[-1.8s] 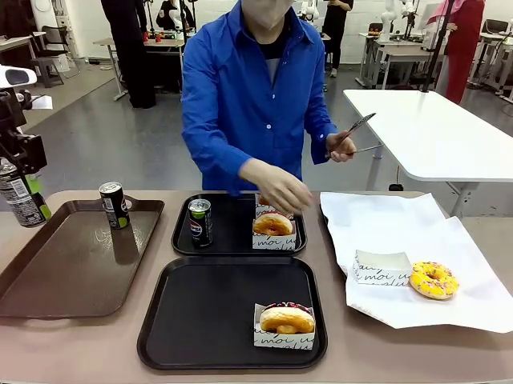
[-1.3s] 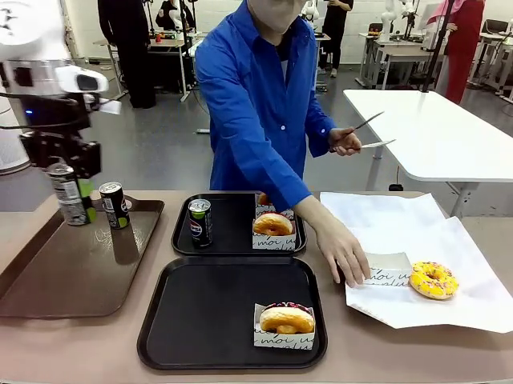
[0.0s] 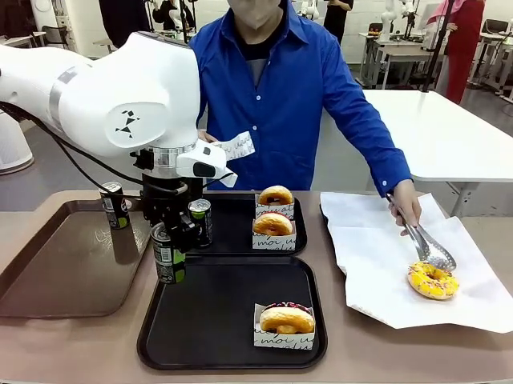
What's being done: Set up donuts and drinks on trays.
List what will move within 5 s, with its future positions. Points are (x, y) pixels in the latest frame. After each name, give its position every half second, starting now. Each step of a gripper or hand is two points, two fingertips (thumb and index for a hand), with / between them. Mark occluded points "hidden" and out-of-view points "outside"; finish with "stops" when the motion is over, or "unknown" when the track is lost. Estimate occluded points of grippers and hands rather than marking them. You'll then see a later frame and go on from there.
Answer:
black and green soda can: (168, 253) (189, 251) (208, 261) (215, 270) (206, 281) (171, 292) (154, 296) (147, 298) (165, 287) (191, 272) (194, 275)
white paper donut holder with lettering: (230, 150) (232, 160) (239, 163) (253, 169) (271, 217) (281, 267) (282, 276) stops
yellow sprinkled donut: (434, 280) (387, 222) (298, 159) (255, 151) (268, 205) (280, 259) (282, 269) stops
metal tongs: (421, 234) (389, 204) (329, 156) (300, 130) (328, 119) (354, 110) (348, 109) (332, 108) (310, 106) (302, 106) (310, 111)
hand on the left: (217, 141)/(212, 152) (214, 149)/(210, 162) (223, 151)/(220, 163) (236, 154)/(233, 168) (250, 203)/(249, 220) (262, 249)/(261, 272) (246, 204)/(242, 221) (229, 151)/(220, 161) outside outside outside
hand on the right: (398, 216)/(414, 226) (379, 192)/(394, 198) (334, 153)/(340, 160) (315, 130)/(315, 141) (335, 124)/(340, 135) (353, 117)/(356, 128) (345, 118)/(344, 130) (328, 120)/(324, 133) (306, 118)/(300, 131) (299, 118)/(291, 132) (305, 120)/(297, 135)
robot's left gripper: (179, 260)/(163, 244) (189, 258)/(172, 242) (223, 265)/(204, 253) (229, 275)/(210, 264) (221, 283)/(201, 271) (195, 295)/(174, 281) (159, 305)/(137, 288) (160, 306)/(139, 289) (184, 290)/(164, 276) (204, 278)/(185, 266) (207, 280)/(188, 269)

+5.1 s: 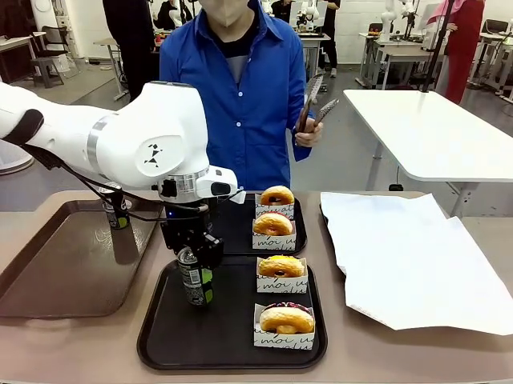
metal tongs: (312, 112) (317, 116) (321, 119) (322, 119) (322, 118) (322, 120) stops
hand on the right: (306, 121)/(298, 135) (312, 125)/(304, 139) (317, 128)/(308, 142) stops
robot's left gripper: (207, 280)/(188, 270) (210, 281)/(185, 265) (216, 278)/(187, 258) (214, 276)/(179, 256) (204, 278)/(167, 258) (206, 278)/(169, 258) (160, 200)/(118, 194) (63, 201)/(15, 205) (65, 198)/(17, 202) (53, 150)/(33, 181) outside

